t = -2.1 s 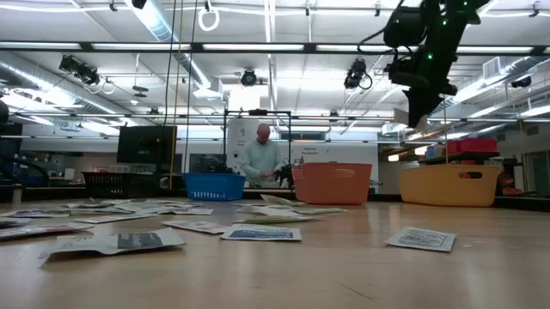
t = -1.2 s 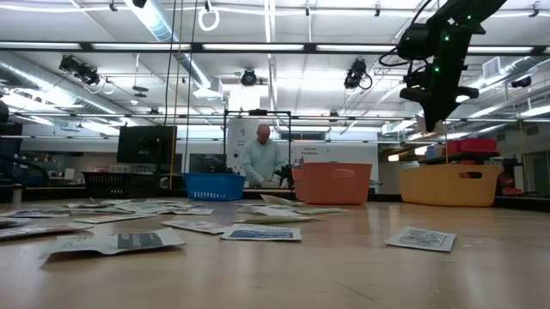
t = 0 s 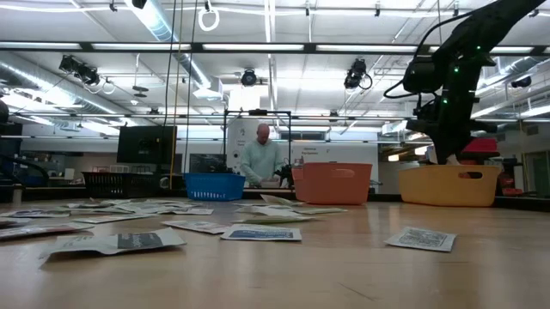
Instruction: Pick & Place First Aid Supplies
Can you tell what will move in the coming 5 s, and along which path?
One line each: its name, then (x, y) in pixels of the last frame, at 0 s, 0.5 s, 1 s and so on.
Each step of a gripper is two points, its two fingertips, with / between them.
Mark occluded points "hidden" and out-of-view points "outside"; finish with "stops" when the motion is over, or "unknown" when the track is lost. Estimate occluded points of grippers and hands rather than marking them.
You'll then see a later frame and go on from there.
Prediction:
robot's left gripper: outside outside outside outside outside (196, 19)/(194, 7) (193, 26)/(192, 15) (193, 27)/(192, 15) stops
robot's right gripper: (441, 168)/(444, 168) (424, 166)/(439, 167) (382, 134)/(393, 144) (364, 94)/(369, 110) (382, 68)/(378, 91) (382, 84)/(374, 106) (444, 105)/(399, 123) (486, 157)/(394, 163) (479, 202)/(376, 190) (498, 247)/(385, 221) (498, 250)/(408, 238)

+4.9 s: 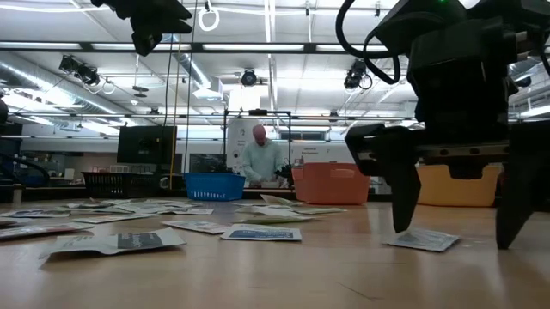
white printed square sachet: (422, 239) (431, 241) (426, 234) (417, 224) (408, 215) (378, 197) (322, 124) (304, 11) hidden hidden hidden
robot's left gripper: (192, 30)/(191, 19) (192, 31)/(191, 19) (192, 31)/(192, 19) (192, 31)/(192, 19) (194, 27)/(193, 15) (195, 26)/(194, 14) (200, 15)/(199, 2) outside outside outside outside
robot's right gripper: (500, 250)/(404, 236) (484, 250)/(416, 240) (467, 248)/(428, 242) (454, 245)/(430, 241) (438, 223)/(417, 220) (407, 203)/(391, 202) (344, 132)/(338, 133) (314, 16)/(313, 21) outside outside outside

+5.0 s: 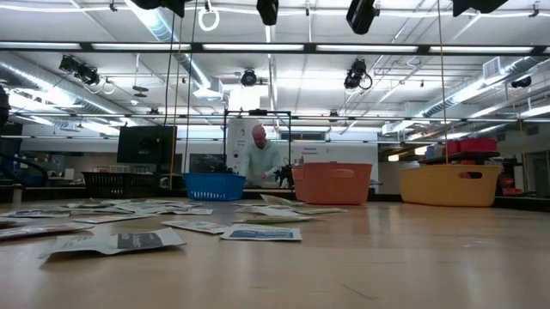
white printed square sachet: hidden hidden hidden hidden (271, 10) (217, 46) (212, 50) (216, 74) (223, 114) (217, 159) (217, 169)
robot's left gripper: outside outside outside outside (264, 9)/(264, 9) (212, 41)/(213, 41) (205, 43)/(205, 43) (211, 68)/(211, 68) (221, 109)/(221, 109) (214, 151)/(214, 151) (215, 163)/(216, 163)
robot's right gripper: outside outside outside outside outside outside/(308, 7) outside/(307, 23) (309, 15)/(311, 39) (311, 32)/(311, 36) stops

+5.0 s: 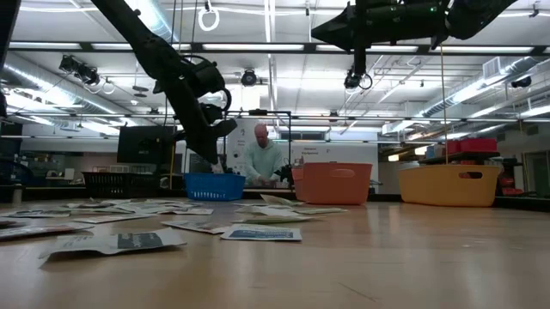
robot's left gripper: (215, 163)/(216, 163) (213, 163)/(224, 161) (233, 121)/(243, 113) (245, 41)/(250, 27) (246, 23)/(251, 6) (244, 25)/(246, 7) (236, 32)/(241, 15) stops
robot's right gripper: (311, 32)/(312, 34) (311, 33)/(312, 35) (313, 49)/(313, 51) (331, 79)/(327, 90) (337, 137)/(320, 143) (348, 189)/(323, 186) (344, 201)/(318, 196) (345, 214)/(320, 210) (343, 215)/(326, 212) (339, 215)/(327, 213) (334, 212)/(326, 211)

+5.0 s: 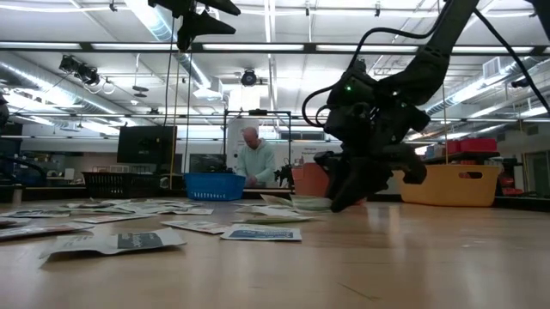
pale green packet: (316, 203) (313, 200) (314, 175) (311, 103) (326, 88) (368, 117) (408, 138) (419, 149) hidden hidden hidden
robot's right gripper: (334, 212)/(326, 211) (325, 206)/(322, 206) (323, 182)/(322, 182) (319, 106)/(318, 107) (328, 89)/(329, 90) (367, 124)/(368, 124) (420, 148)/(422, 148) (424, 150)/(428, 149) (415, 151)/(435, 149) (357, 125)/(372, 133) (333, 86)/(336, 102)

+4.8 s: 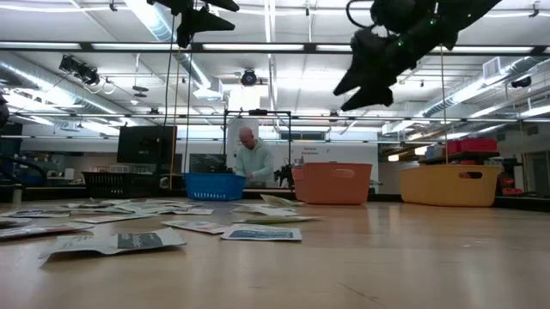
robot's left gripper: (234, 27)/(238, 10) (234, 27)/(238, 10) (234, 28)/(238, 11) (234, 28)/(238, 10) (234, 28)/(238, 10) (236, 15)/outside (236, 11)/outside (234, 18)/outside (234, 19)/outside outside outside
robot's right gripper: (334, 95)/(342, 110) (340, 88)/(331, 101) (319, 120)/(314, 124) (293, 135)/(297, 140) (271, 110)/(277, 118) (288, 114)/(277, 125) (310, 139)/(283, 150) (285, 158)/(289, 161) (276, 144)/(285, 147) (270, 135)/(279, 138) (259, 155)/(268, 157)

